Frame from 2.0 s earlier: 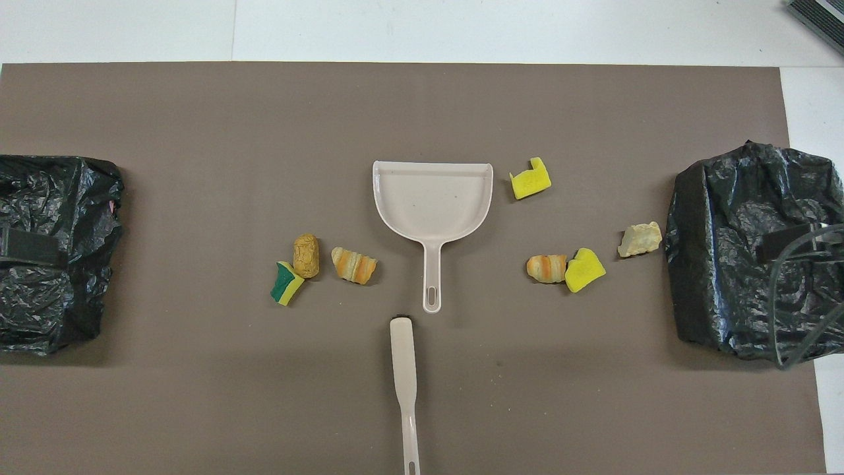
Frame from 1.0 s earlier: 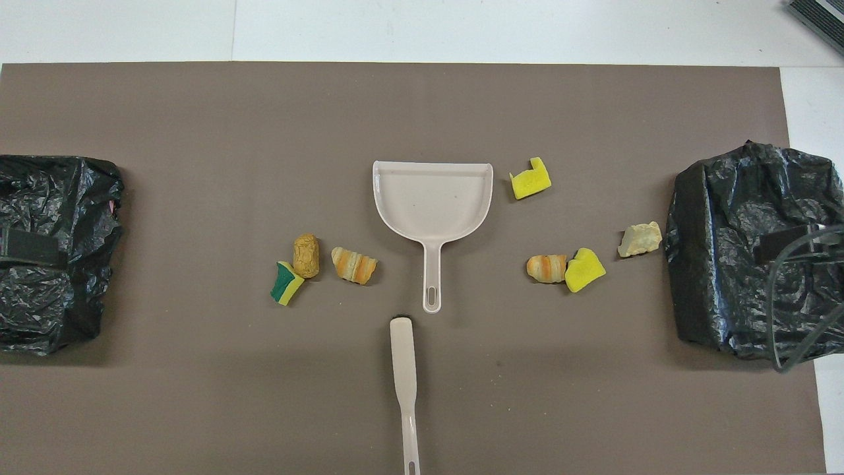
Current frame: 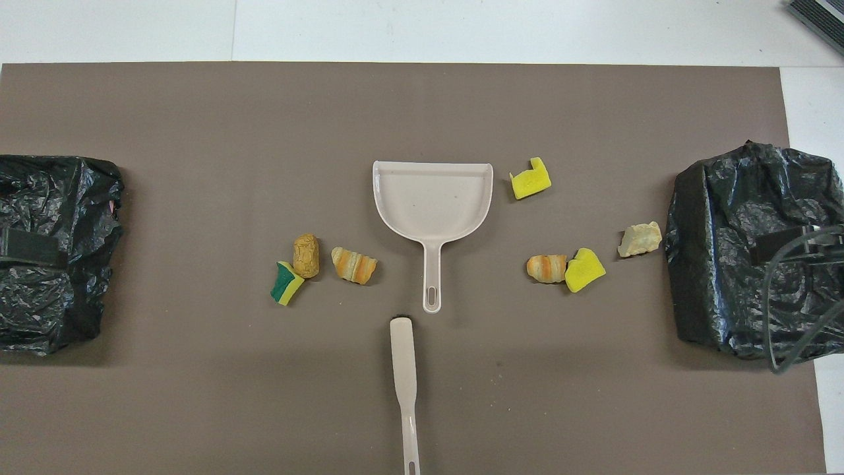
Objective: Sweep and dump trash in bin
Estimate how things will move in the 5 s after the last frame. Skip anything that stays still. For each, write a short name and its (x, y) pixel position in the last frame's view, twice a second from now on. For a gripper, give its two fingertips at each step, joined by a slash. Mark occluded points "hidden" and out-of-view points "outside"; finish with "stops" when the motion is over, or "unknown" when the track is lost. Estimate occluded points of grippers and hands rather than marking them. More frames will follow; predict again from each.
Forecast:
beige hand brush: (406, 392) (406, 392) (406, 392) (406, 392) (406, 392) (406, 392) (406, 392) (406, 392) (406, 392) (386, 384) (349, 368)
robot's left gripper: (57, 261)/outside (57, 261)/outside (57, 261)/outside (109, 271)/(32, 277) (284, 327)/(216, 331) (388, 383)/(328, 386) (436, 416)/(384, 416) (438, 430)/(388, 428) (425, 425)/(399, 424) (392, 410)/(377, 411) (337, 387)/(321, 389)
robot's right gripper: (834, 254)/(756, 255) (831, 254)/(754, 256) (825, 253)/(748, 256) (825, 253)/(748, 256) (825, 253)/(748, 256) (823, 254)/(747, 257) (809, 249)/(734, 253) (754, 231)/(683, 237) (669, 212)/(604, 214) (648, 206)/(585, 208) (567, 214)/(506, 212)

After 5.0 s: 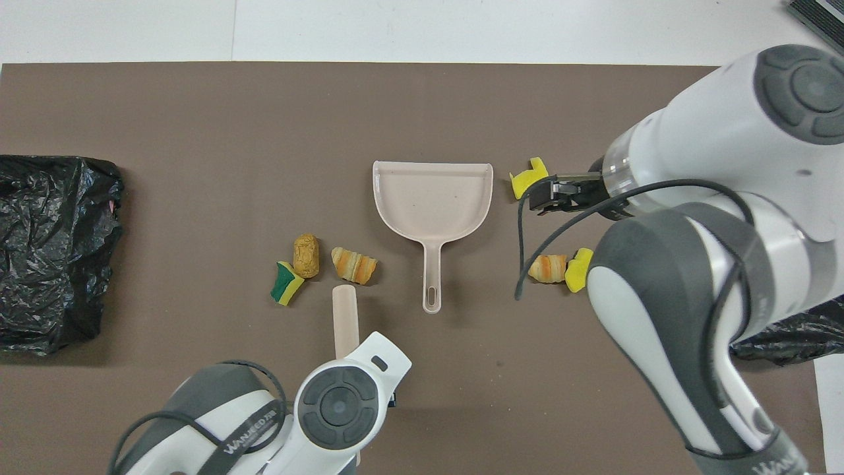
beige dustpan: (433, 208) (433, 208) (433, 208) (433, 208) (433, 208) (432, 208) (422, 207) (447, 243) (456, 261) (460, 271) (460, 274)
beige hand brush: (350, 368) (266, 326) (220, 306) (223, 306) (223, 306) (223, 306) (223, 306) (223, 306) (232, 306) (249, 308) (275, 309)
robot's left gripper: (338, 388)/(322, 390) (265, 343)/(249, 347) (239, 331)/(224, 335) (240, 332)/(225, 336) (241, 331)/(226, 336) (241, 332)/(226, 336) (241, 332)/(226, 336) (241, 331)/(226, 336) (246, 330)/(231, 335) (272, 333)/(258, 336) (326, 331)/(313, 335)
robot's right gripper: (568, 214)/(507, 211) (486, 228)/(431, 223) (461, 266)/(411, 263) (455, 279)/(417, 278) (452, 274)/(422, 274) (446, 274)/(430, 275) (469, 275)/(453, 283) (522, 264)/(514, 279) (537, 260)/(535, 276) stops

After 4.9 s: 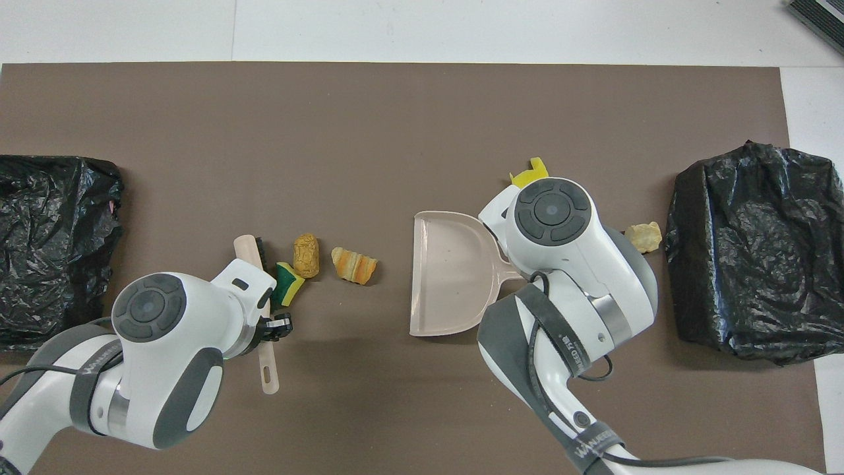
beige hand brush: (259, 309) (313, 310) (374, 315) (371, 301) (343, 279) (342, 280) (370, 301) (400, 325) (406, 331) (397, 313) (371, 281)
green and yellow sponge piece: (286, 284) (329, 281) (396, 286) (398, 279) (373, 267) (372, 263) (401, 279) (431, 300) (436, 306) (427, 296) (413, 289)
brown oval nugget: (306, 255) (325, 245) (374, 234) (388, 231) (388, 231) (388, 231) (395, 232) (401, 236) (396, 247) stops
orange striped pastry piece: (353, 265) (365, 266) (410, 261) (423, 259) (422, 259) (422, 259) (428, 261) (439, 263) stops
robot's left gripper: (309, 331)/(296, 335) (355, 336)/(341, 339) (398, 343)/(384, 344) (400, 335)/(385, 336) (347, 301)/(333, 300) (349, 308)/(336, 307) (379, 330)/(366, 327) (408, 353)/(394, 351) (414, 357)/(401, 356) (397, 328)/(383, 328) (353, 297)/(340, 296)

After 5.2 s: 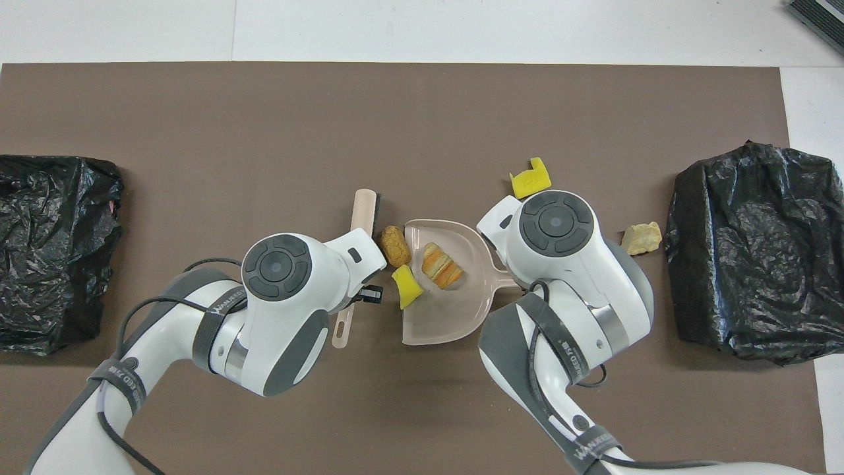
beige dustpan: (452, 281) (452, 281) (452, 281) (452, 281) (452, 280) (451, 272) (507, 245) (570, 220) (619, 213) (763, 233) (831, 256)
beige hand brush: (355, 264) (376, 293) (391, 311) (402, 325) (388, 319) (356, 314) (357, 328) (367, 336) (379, 340) (386, 343) (392, 352)
green and yellow sponge piece: (406, 286) (418, 300) (427, 304) (437, 317) (435, 321) (437, 314) (493, 290) (554, 268) (603, 263) (748, 284) (815, 307)
brown oval nugget: (394, 247) (410, 259) (423, 265) (435, 277) (430, 274) (429, 265) (480, 239) (537, 215) (587, 209) (732, 231) (790, 255)
orange striped pastry piece: (440, 267) (440, 267) (452, 272) (465, 281) (464, 278) (465, 269) (519, 242) (578, 218) (628, 213) (771, 231) (831, 252)
robot's left gripper: (359, 292)/(346, 290) (380, 319)/(367, 316) (404, 352)/(391, 350) (409, 357)/(395, 355) (398, 345)/(384, 344) (366, 343)/(350, 343) (351, 353)/(336, 354) (382, 364)/(367, 366) (400, 368)/(385, 369) (398, 369)/(384, 371) (405, 381)/(391, 382)
robot's right gripper: (527, 269)/(528, 285) (527, 269)/(527, 286) (526, 269)/(527, 286) (526, 270)/(527, 286) (527, 267)/(527, 283) (529, 256)/(531, 273) (580, 223)/(582, 240) (661, 194)/(664, 212) (759, 191)/(762, 209) outside outside

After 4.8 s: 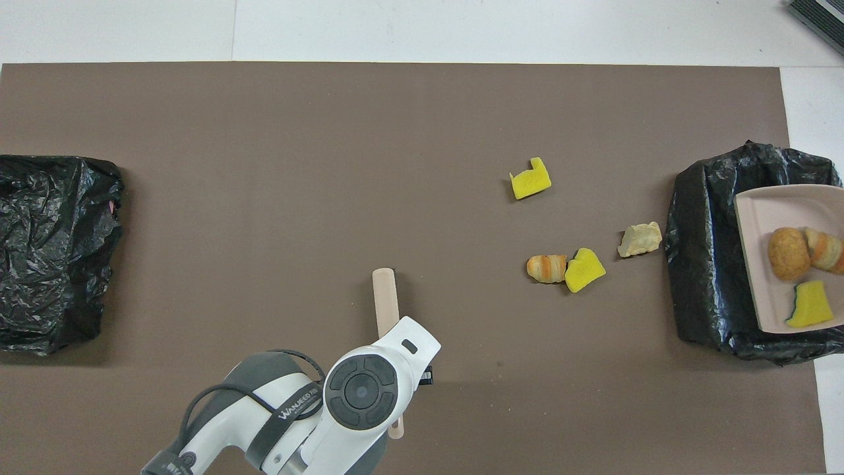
beige dustpan: (824, 253) (840, 260) (843, 263) (843, 254) (842, 235) (839, 224) (837, 223) (786, 232) (684, 190) (580, 175) (508, 172)
beige hand brush: (389, 348) (397, 358) (398, 357) (404, 356) stops
green and yellow sponge piece: (808, 305) (823, 309) (826, 311) (827, 301) hidden hidden (773, 276) hidden (773, 276) stops
brown oval nugget: (787, 253) (793, 257) (786, 259) (748, 259) (732, 259) (732, 259) (732, 259) hidden (732, 259) hidden (732, 259)
orange striped pastry piece: (828, 251) (835, 255) (825, 259) (781, 263) (765, 265) (768, 265) (768, 265) hidden (768, 265) hidden (768, 265)
robot's left gripper: (401, 373)/(387, 375) (409, 384)/(395, 385) (422, 377)/(388, 382) (405, 345)/(357, 358) (369, 308)/(319, 325) (277, 300)/(221, 314) (208, 304)/(151, 313) (163, 297)/(105, 303) (137, 278)/(72, 283) (101, 242)/(28, 247) (112, 230)/(41, 234)
robot's right gripper: outside outside outside outside outside outside outside outside (782, 228)/(768, 244) (639, 235)/(621, 243) (508, 243)/(491, 246)

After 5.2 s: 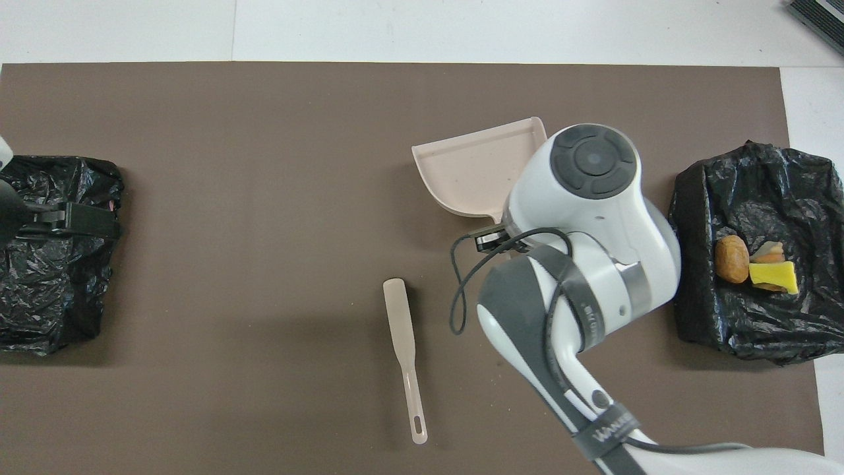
beige dustpan: (488, 174) (418, 178) (415, 176) (414, 175) (414, 175) (414, 175) (414, 175) (414, 175) (418, 174) stops
beige hand brush: (406, 355) (406, 355) (406, 355) (406, 355) (406, 355) (406, 355) (406, 355) (405, 355) (427, 351) (481, 346) (509, 347)
robot's left gripper: (112, 233)/(42, 237) (110, 238)/(39, 243) (109, 238)/(39, 243) (109, 238)/(39, 243) (110, 240)/(40, 245) (90, 261)/(11, 265) (81, 261)/(2, 266) (81, 262)/(3, 268) (83, 268)/(4, 273) (86, 269)/(7, 274) (96, 267)/(18, 271)
robot's right gripper: (471, 244)/(454, 247) (429, 235)/(412, 236) (444, 221)/(394, 224) (466, 240)/(411, 242) (451, 319)/(398, 325) (449, 372)/(397, 382) (439, 388)/(396, 398) (423, 398)/(401, 403) (432, 394)/(418, 397) (503, 398)/(487, 398) (558, 377)/(542, 375)

